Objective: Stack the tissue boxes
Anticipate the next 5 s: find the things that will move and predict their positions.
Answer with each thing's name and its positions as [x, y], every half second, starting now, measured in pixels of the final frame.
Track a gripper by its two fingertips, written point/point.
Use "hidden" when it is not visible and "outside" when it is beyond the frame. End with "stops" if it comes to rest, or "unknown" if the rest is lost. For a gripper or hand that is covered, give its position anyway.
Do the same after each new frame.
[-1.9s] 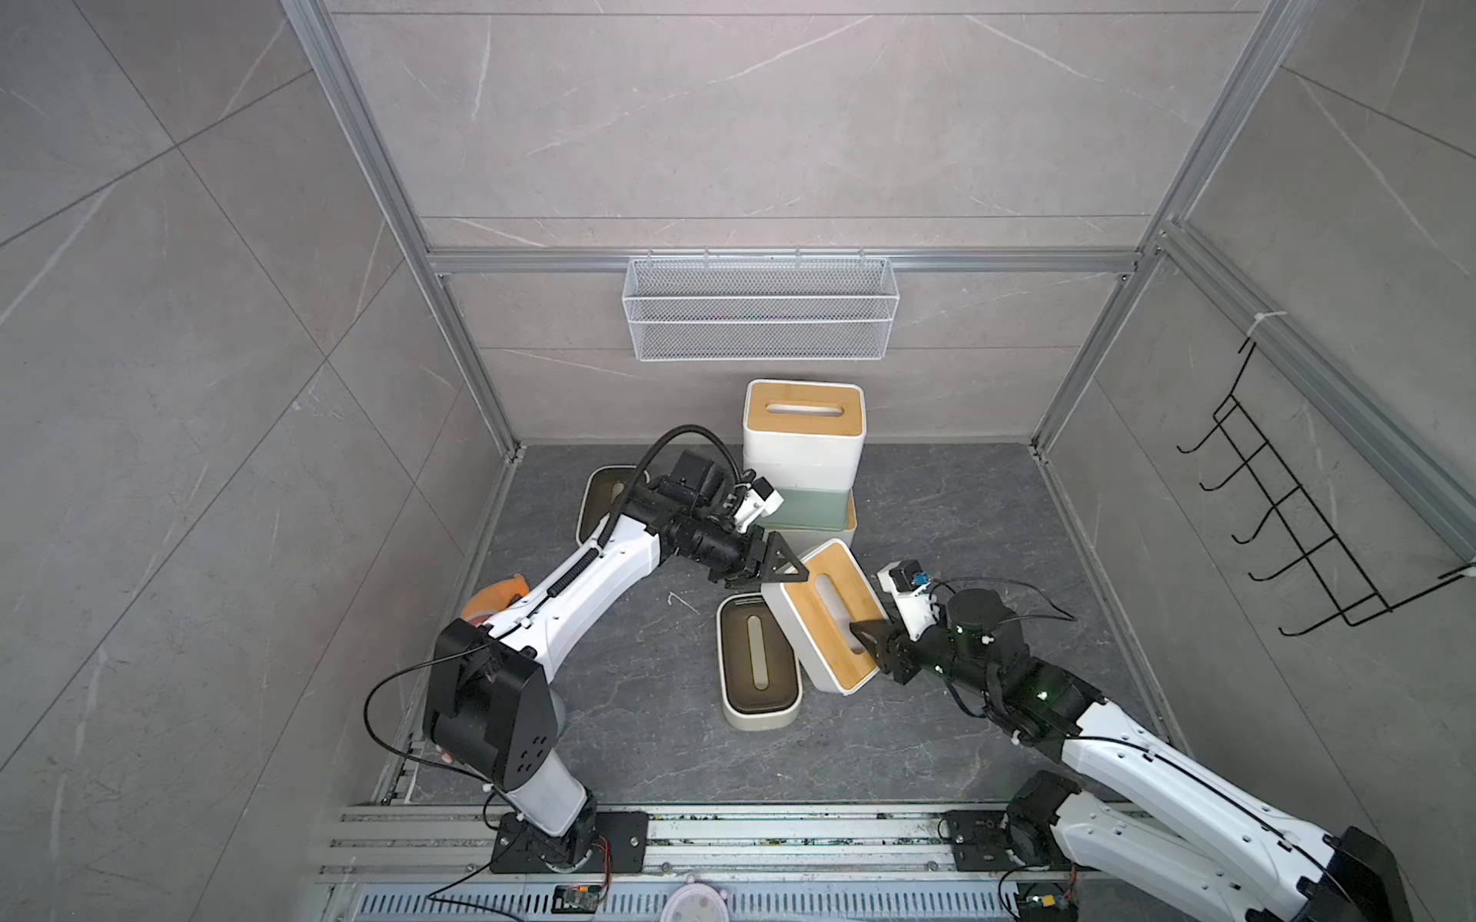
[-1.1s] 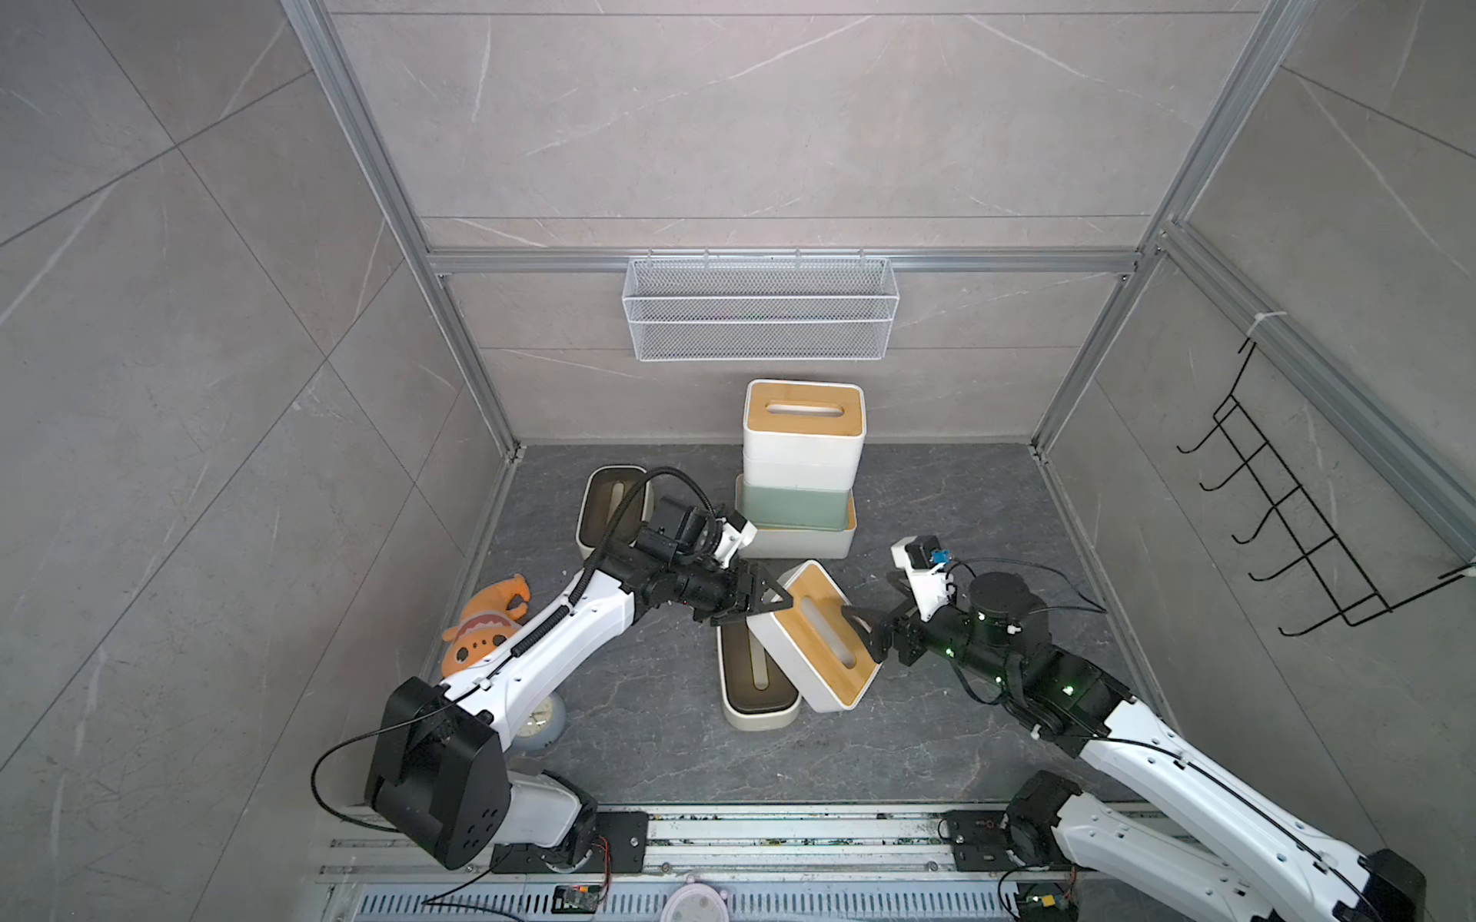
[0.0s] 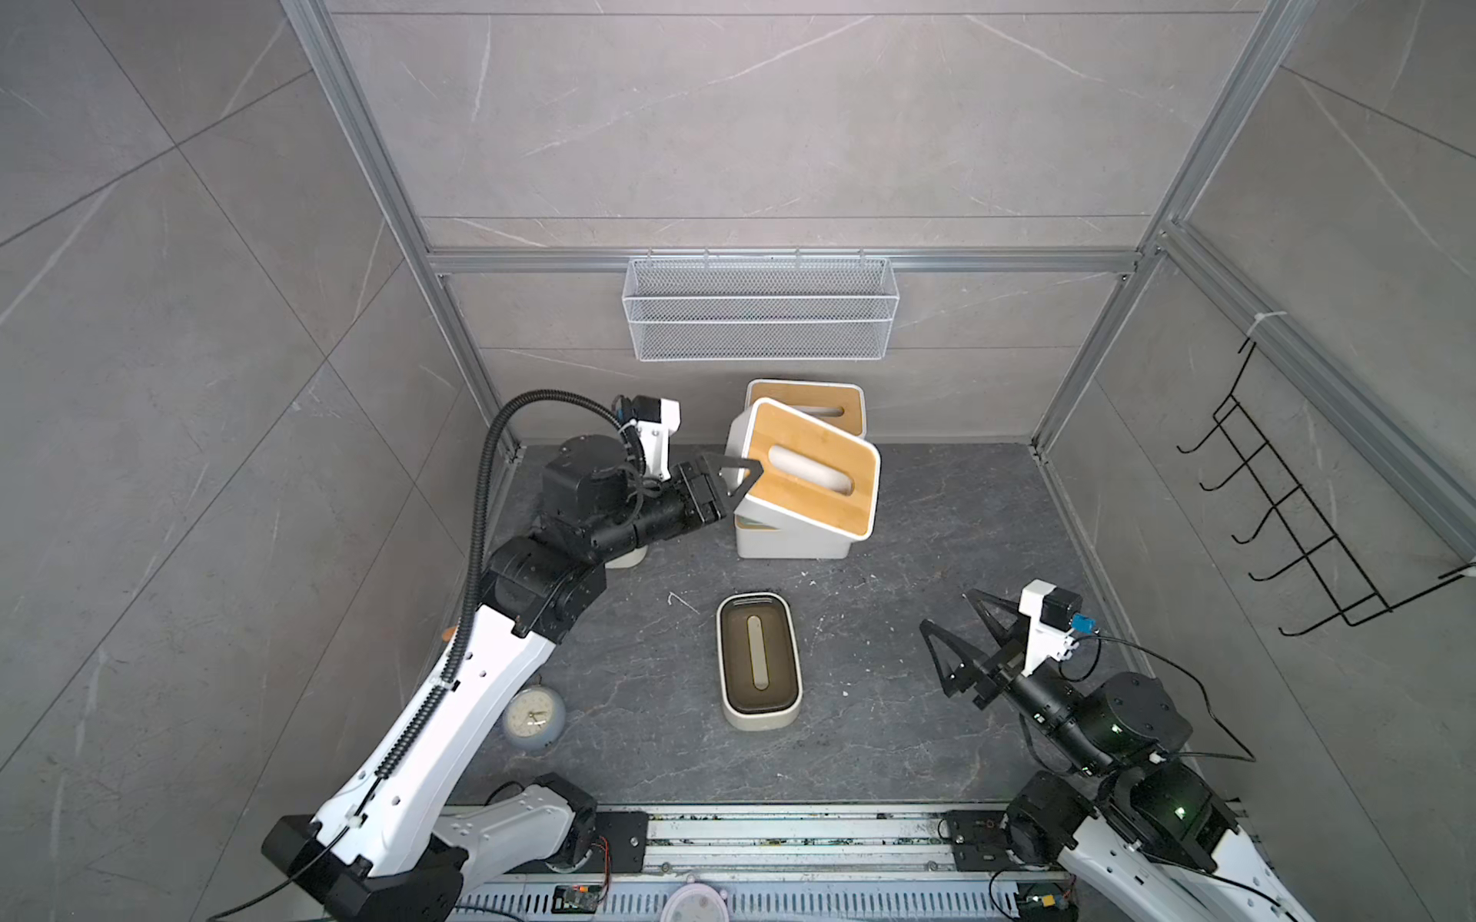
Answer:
white tissue box with wooden lid: [805, 470] [803, 389] [808, 375] [811, 370] [812, 372] [811, 375] [810, 378] [808, 379] [802, 385] stops
robot's left gripper: [733, 481]/[758, 467] [736, 397]/[756, 374] [747, 375]/[762, 348] [755, 385]/[769, 357] [756, 380]/[769, 351] [760, 386]/[773, 357] [759, 392]/[775, 359] [752, 394]/[775, 360] [742, 408]/[770, 376] [734, 409]/[764, 379] [724, 406]/[762, 375]
robot's right gripper: [921, 622]/[966, 592] [897, 630]/[934, 588] [908, 634]/[943, 588] [907, 640]/[941, 597] [906, 641]/[939, 599] [905, 640]/[938, 599] [903, 640]/[937, 599] [901, 639]/[935, 599] [900, 639]/[934, 599] [897, 629]/[935, 595] [906, 586]/[949, 558]

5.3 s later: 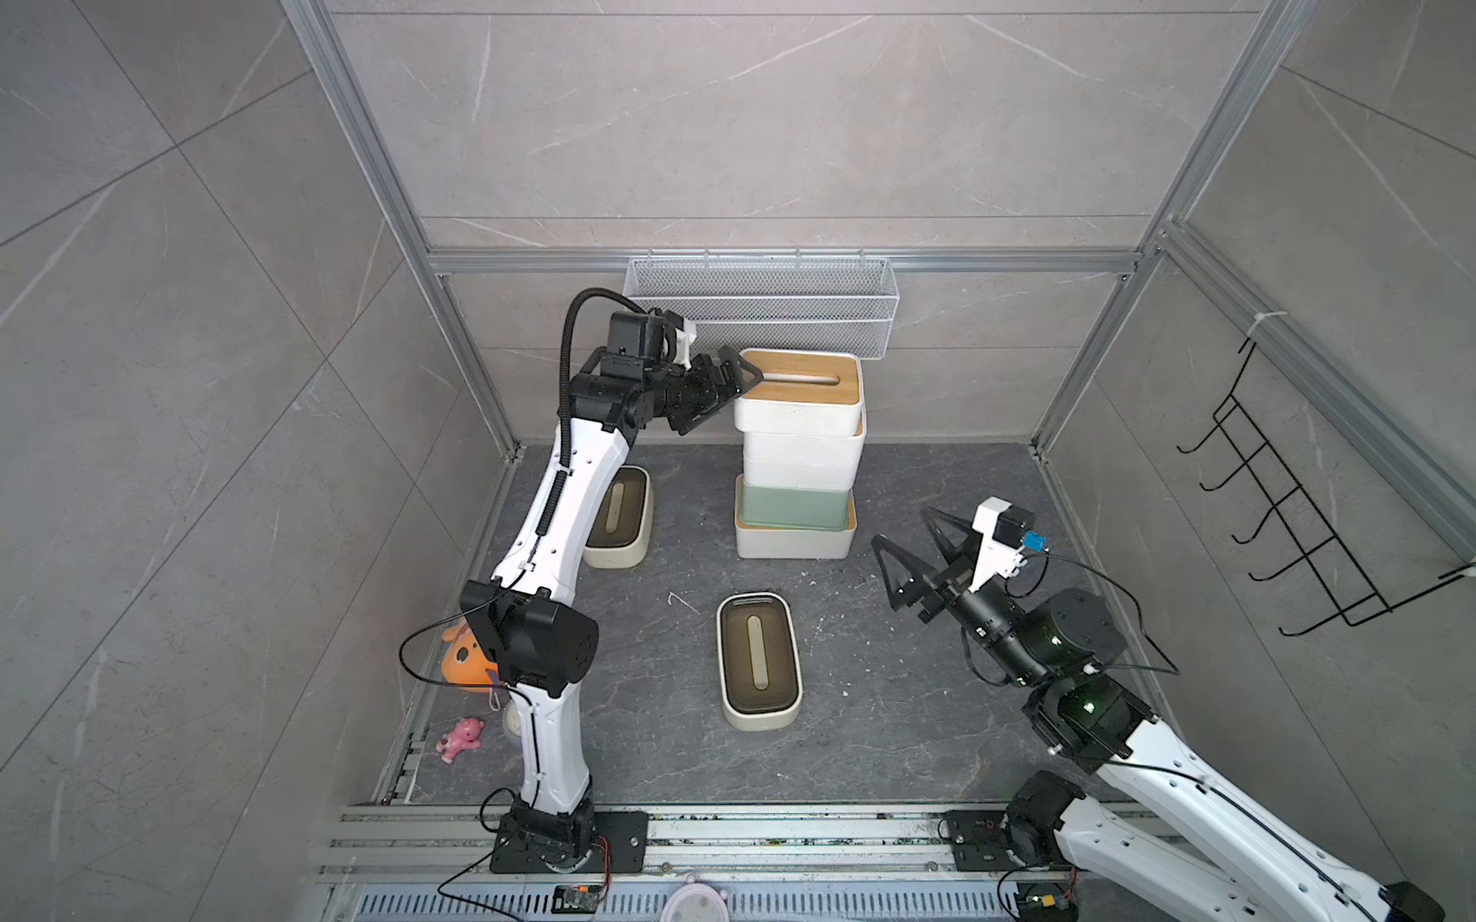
robot's left gripper: [719, 406]/[761, 376] [718, 399]/[761, 372] [723, 398]/[766, 374] [734, 388]/[776, 365] [740, 389]/[781, 366] [747, 386]/[787, 363] [748, 388]/[787, 364] [747, 388]/[787, 364] [720, 386]/[760, 359] [677, 459]/[722, 433] [642, 587]/[689, 558]
robot's right gripper: [876, 537]/[922, 509] [889, 430]/[927, 420] [871, 401]/[898, 408] [861, 398]/[887, 408] [856, 401]/[881, 414] [855, 396]/[879, 410] [852, 396]/[875, 411] [854, 390]/[874, 407] [858, 393]/[881, 413] [892, 425]/[919, 439] [904, 507]/[931, 517]

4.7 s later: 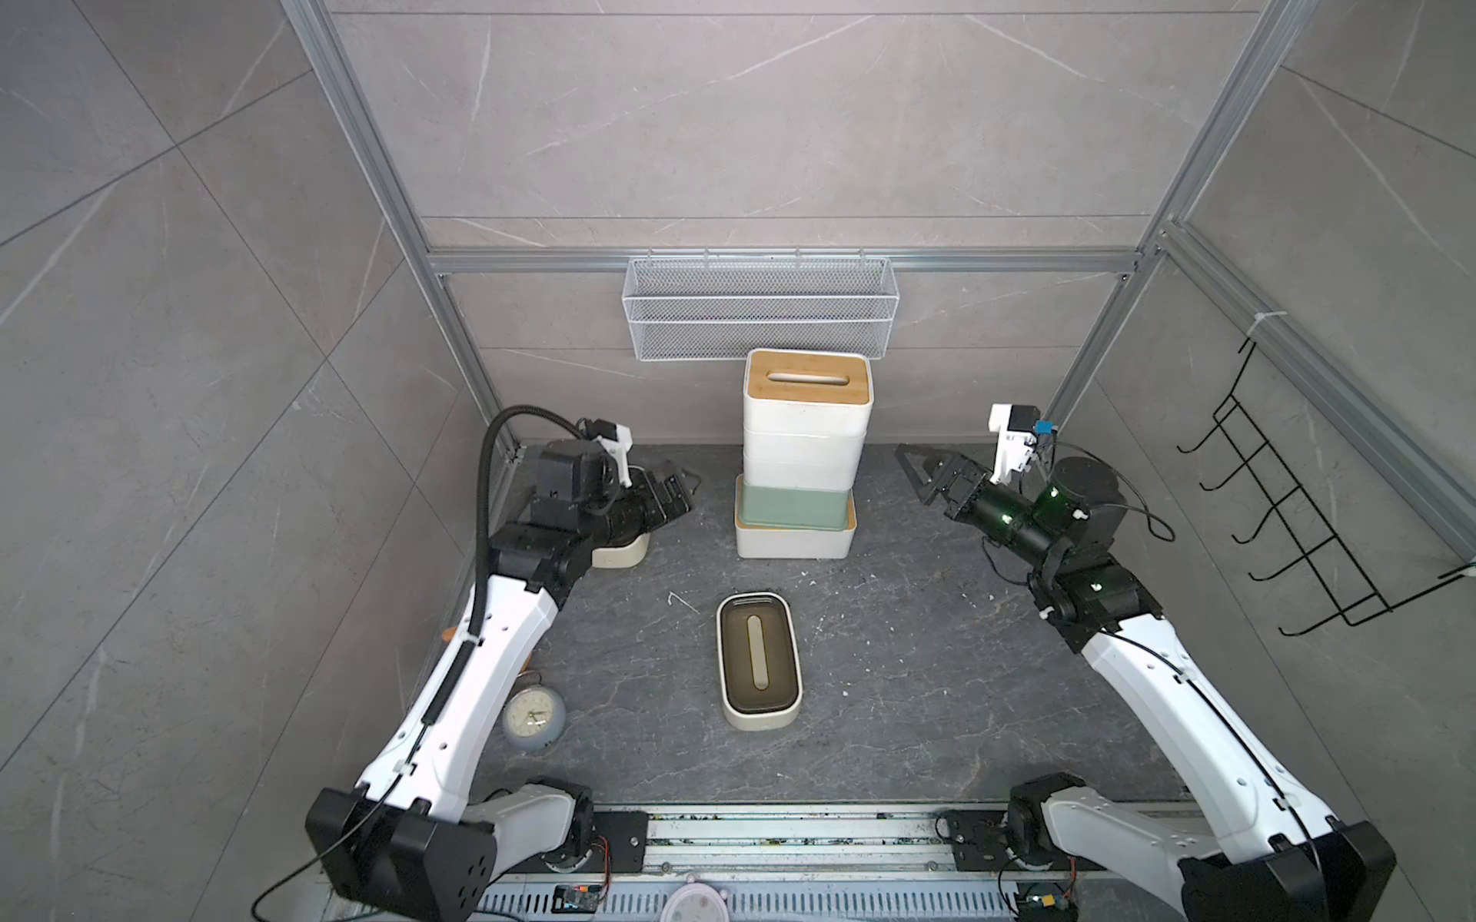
cream tissue box with dark lid: [759, 659] [759, 659] [759, 659] [759, 659] [759, 659] [757, 661] [758, 662] [773, 655] [798, 641] [810, 639] [814, 641]
robot's left gripper: [659, 506]/[705, 479] [643, 622]/[691, 594] [688, 659]/[746, 655] [701, 665]/[752, 664] [707, 666]/[752, 664] [712, 668]/[750, 666] [717, 663]/[750, 664] [735, 651]/[766, 657] [762, 632]/[792, 641] [775, 631]/[804, 641] [784, 626]/[812, 639]
robot's right gripper: [898, 449]/[925, 461] [916, 527]/[943, 531] [923, 596]/[954, 597] [921, 605]/[953, 607] [910, 611]/[940, 613] [902, 609]/[932, 613] [899, 606]/[930, 611] [893, 609]/[924, 618] [880, 608]/[907, 620] [859, 599]/[884, 614] [850, 594]/[875, 612]

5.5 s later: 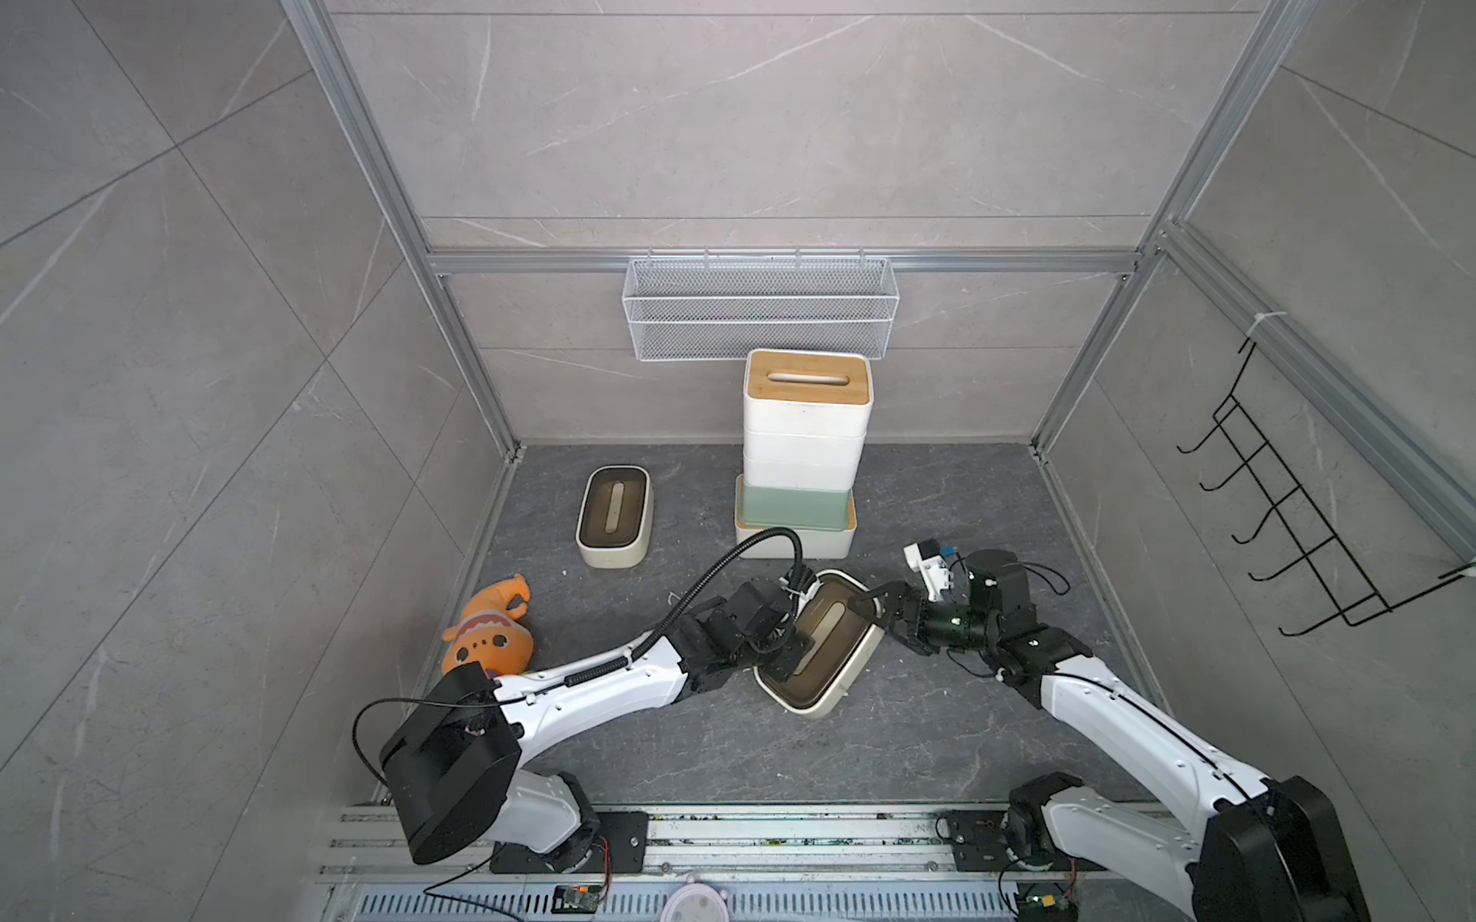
cream tissue box with dark lid: [819, 643] [823, 648] [823, 648] [823, 648] [822, 648] [821, 646] [824, 640] [830, 568] [836, 472] [842, 376] [829, 349]
robot's left gripper: [787, 626]/[812, 646] [792, 626]/[815, 649] [793, 627]/[816, 650] [793, 627]/[815, 651] [793, 625]/[819, 650] [798, 614]/[826, 641] [791, 598]/[821, 626] [716, 553]/[765, 579] [668, 567]/[725, 592] stops
robot's right gripper: [848, 603]/[873, 622] [849, 608]/[873, 624] [852, 613]/[873, 626] [852, 616]/[873, 626] [852, 616]/[873, 627] [852, 614]/[873, 624] [854, 611]/[876, 621] [871, 581]/[890, 592] [901, 455]/[910, 477] [895, 355]/[898, 394] [880, 324]/[885, 370]

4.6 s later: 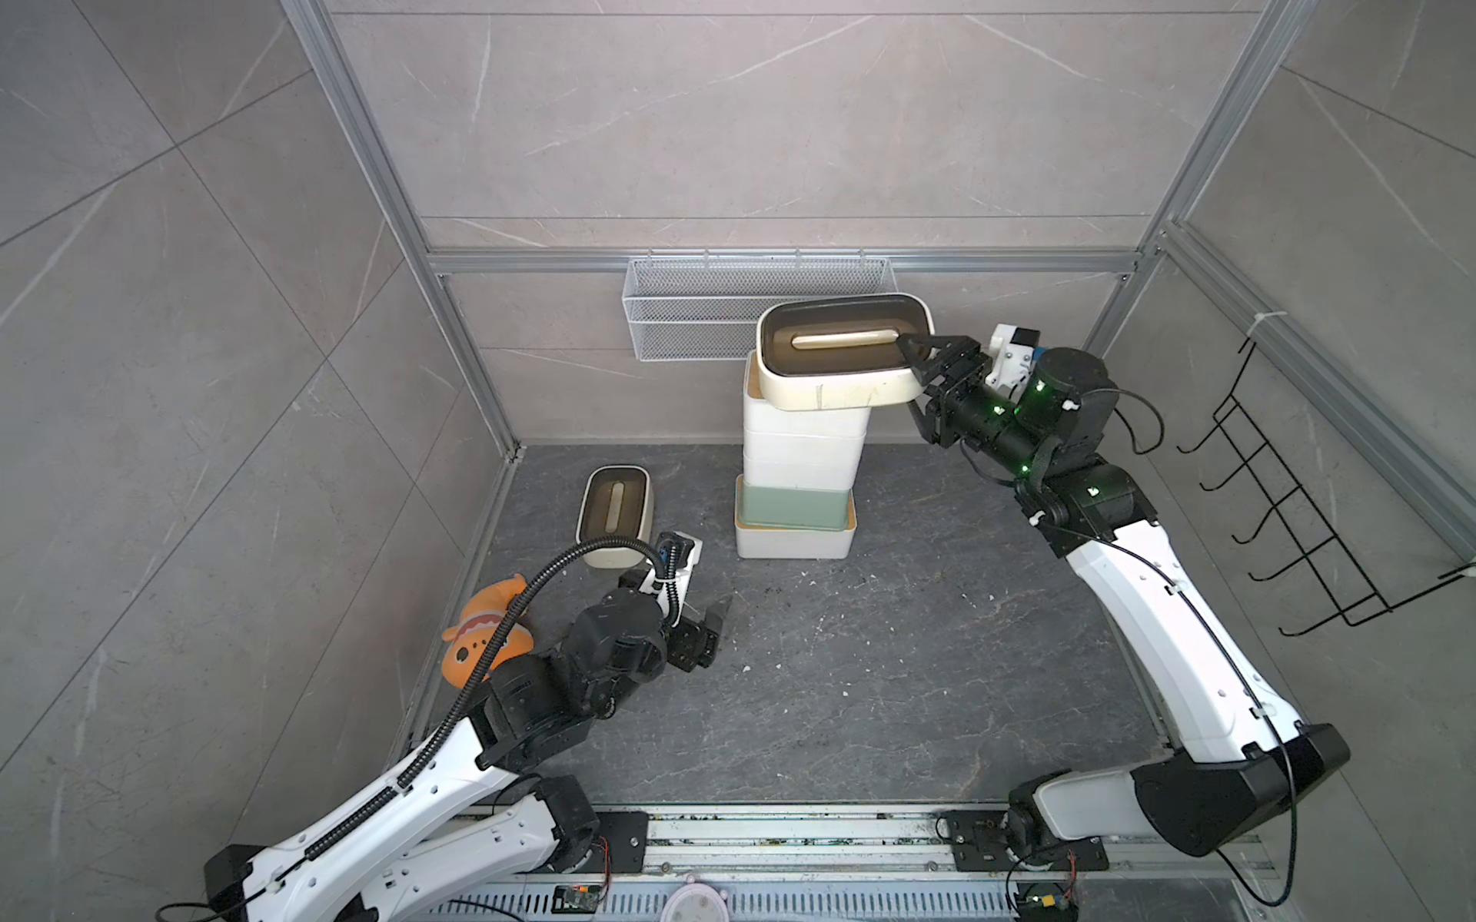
cream tissue box with dark lid: [844, 350] [823, 348] [812, 341] [809, 341] [809, 343] [814, 346] [819, 349] stops
robot's left gripper: [672, 573]/[729, 599] [675, 575]/[730, 600] [679, 576]/[734, 603] [679, 577]/[734, 604] [679, 577]/[734, 604] [679, 578]/[734, 605] [680, 578]/[734, 605] [680, 578]/[734, 605] [680, 578]/[734, 605] [681, 578]/[736, 605] [699, 544]/[760, 565]
robot's right gripper: [900, 339]/[903, 380] [875, 332]/[881, 378] [859, 322]/[866, 370] [853, 321]/[862, 370] [852, 315]/[863, 371] [855, 319]/[869, 377] [856, 326]/[875, 383] [853, 332]/[878, 389] [850, 342]/[877, 397] [862, 341]/[893, 393] [908, 330]/[946, 378]

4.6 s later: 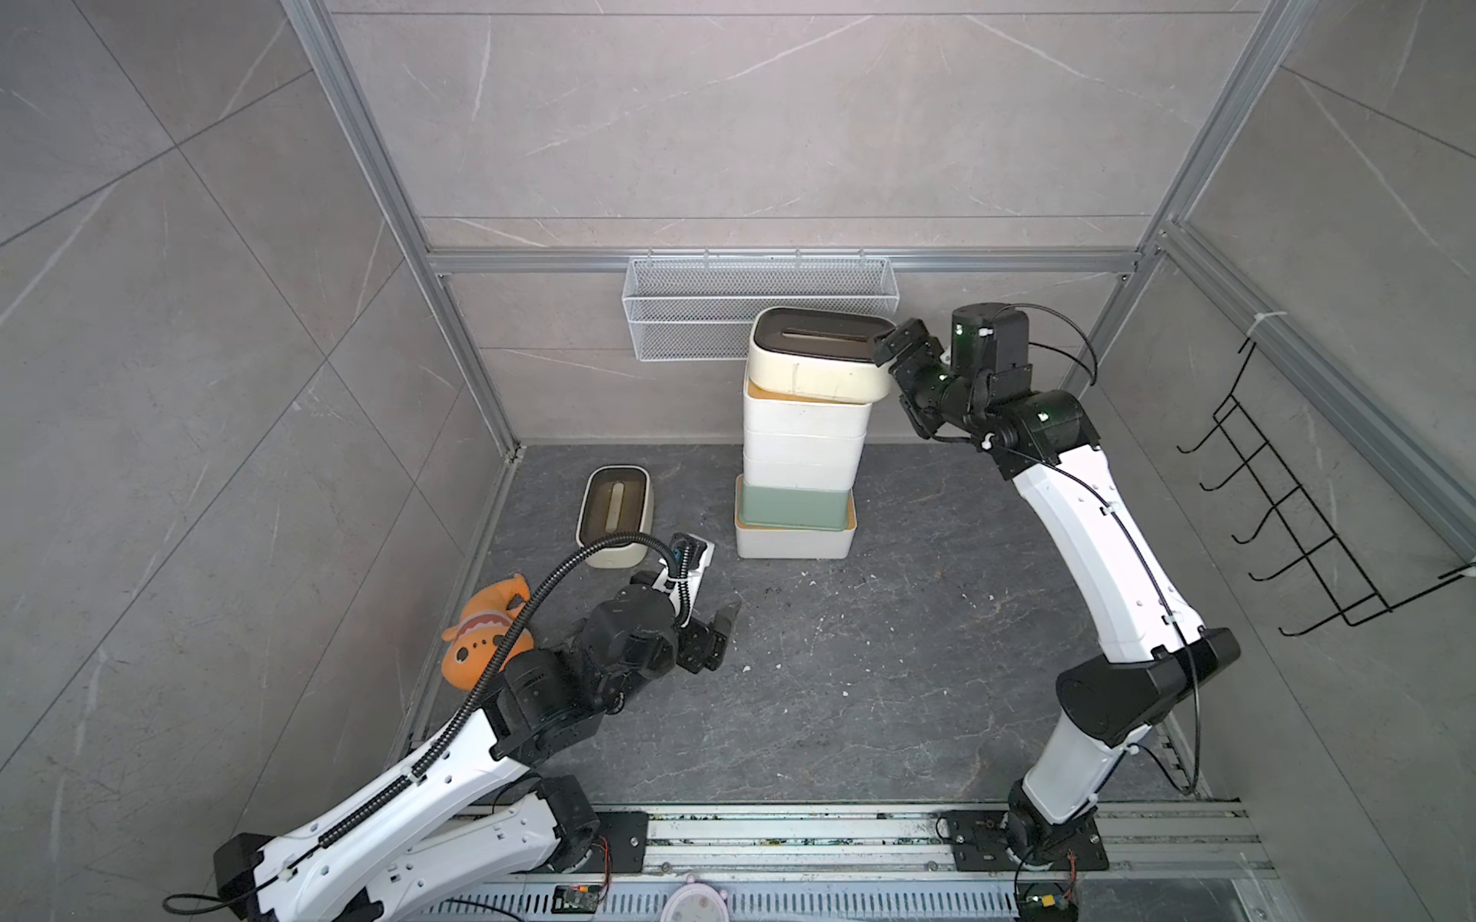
robot's left gripper: [682, 577]/[737, 605] [703, 520]/[764, 536] [678, 380]/[728, 360] [713, 357]/[754, 336] [727, 354]/[766, 334] [737, 355]/[775, 337] [743, 363]/[780, 345] [741, 369]/[782, 356] [738, 343]/[783, 342] stops
robot's right gripper: [872, 339]/[904, 393] [919, 330]/[954, 375] [900, 292]/[924, 332] [889, 306]/[912, 349] [875, 309]/[897, 352] [870, 308]/[892, 351] [867, 308]/[890, 351] [867, 315]/[893, 358] [866, 303]/[894, 344] stops

